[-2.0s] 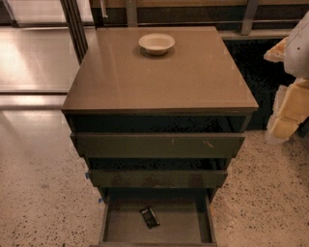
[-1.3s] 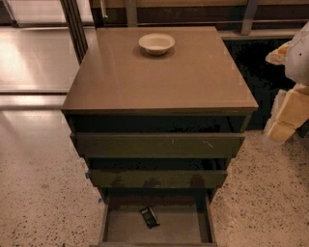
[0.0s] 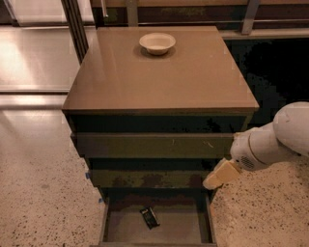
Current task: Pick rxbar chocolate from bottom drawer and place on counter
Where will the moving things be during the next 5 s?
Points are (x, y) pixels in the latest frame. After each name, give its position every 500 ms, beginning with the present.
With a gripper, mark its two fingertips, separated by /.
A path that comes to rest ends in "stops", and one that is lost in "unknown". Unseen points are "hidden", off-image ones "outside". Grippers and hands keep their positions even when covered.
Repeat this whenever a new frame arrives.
robot gripper: (205, 186)/(234, 136) (203, 185)/(232, 137) (192, 192)/(223, 148) (180, 205)/(212, 166) (173, 221)/(203, 186) (170, 223)/(201, 190) (164, 227)/(195, 198) (157, 227)/(190, 202) (153, 228)/(187, 206) (146, 230)/(181, 209) (134, 231)/(168, 211)

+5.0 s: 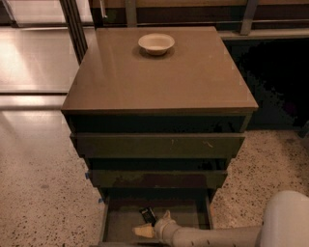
robot gripper: (134, 231)/(168, 211) (133, 231)/(167, 212) (131, 229)/(164, 211) (128, 226)/(161, 209) (128, 225)/(159, 208) (130, 228)/(160, 210) (133, 230)/(164, 211) (134, 227)/(164, 210) (135, 227)/(164, 210) (136, 226)/(163, 211) (139, 225)/(160, 214)

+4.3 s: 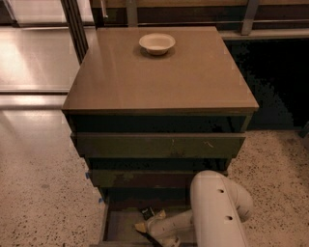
black rxbar chocolate bar: (150, 218) (149, 218) (149, 219) (150, 221) (155, 224) (160, 227) (163, 225) (165, 222) (169, 216) (174, 214) (180, 220)
robot gripper: (135, 226)/(164, 210) (138, 225)/(161, 213) (141, 224)/(158, 215) (145, 225)/(158, 218) (150, 228)/(163, 220) (155, 232)/(168, 223) (158, 231)/(171, 221) (160, 227)/(173, 218) (164, 221)/(177, 212) (168, 220)/(183, 210) (173, 227)/(190, 216)

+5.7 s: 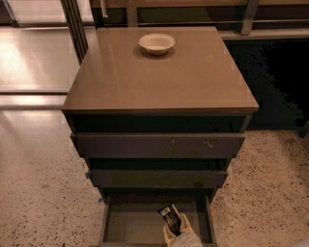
black rxbar chocolate bar: (172, 220) (168, 217) (162, 202) (156, 186) (153, 175) (151, 160) (151, 138) (159, 114) (167, 90) (163, 90) (160, 90)
robot gripper: (166, 227)/(182, 214) (162, 222)/(179, 209) (154, 208)/(172, 194) (148, 193)/(167, 179) (145, 182)/(164, 166) (144, 167)/(162, 151) (143, 144)/(162, 128) (152, 123)/(172, 105) (160, 101)/(182, 82) (157, 100)/(176, 81) (154, 100)/(171, 80)

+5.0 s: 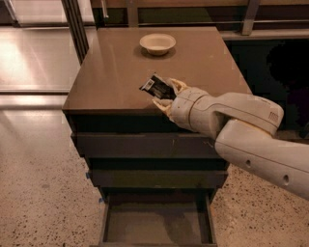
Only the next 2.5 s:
black rxbar chocolate bar: (160, 90) (163, 87) (168, 81) (168, 80) (168, 88) (167, 96)
robot gripper: (154, 100)/(171, 80) (157, 97)/(173, 78) (163, 91)/(180, 72) (163, 90)/(180, 71) (160, 94)/(177, 74) (157, 97)/(174, 77)

